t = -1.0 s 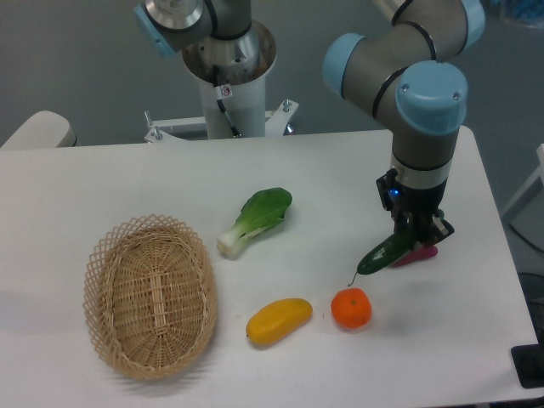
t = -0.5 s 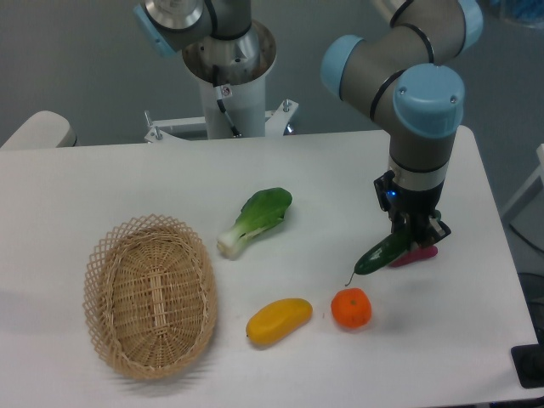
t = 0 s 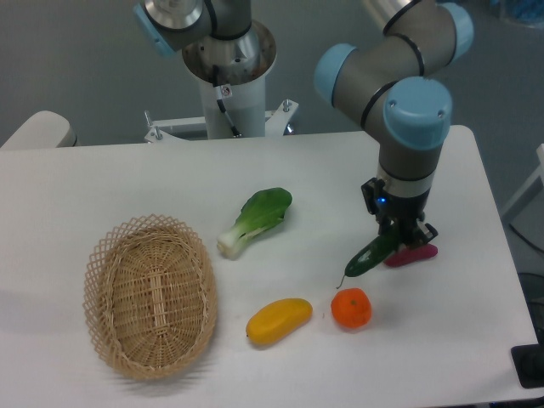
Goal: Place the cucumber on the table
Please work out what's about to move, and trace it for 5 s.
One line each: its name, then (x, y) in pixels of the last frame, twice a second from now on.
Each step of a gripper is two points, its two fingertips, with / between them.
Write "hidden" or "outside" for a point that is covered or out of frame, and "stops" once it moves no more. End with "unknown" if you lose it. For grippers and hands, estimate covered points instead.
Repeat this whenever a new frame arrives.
dark green cucumber: (374, 253) (356, 254) (352, 238) (346, 227) (336, 225) (332, 225) (330, 228) stops
gripper: (400, 246)/(388, 236) (375, 244)/(363, 235) (383, 225)/(375, 214) (370, 224)/(363, 213) (357, 222)/(349, 210) (354, 223)/(345, 210) (351, 226)/(342, 213) (353, 229)/(341, 212) (372, 247)/(344, 213) (365, 279)/(332, 244) (389, 291)/(347, 256)

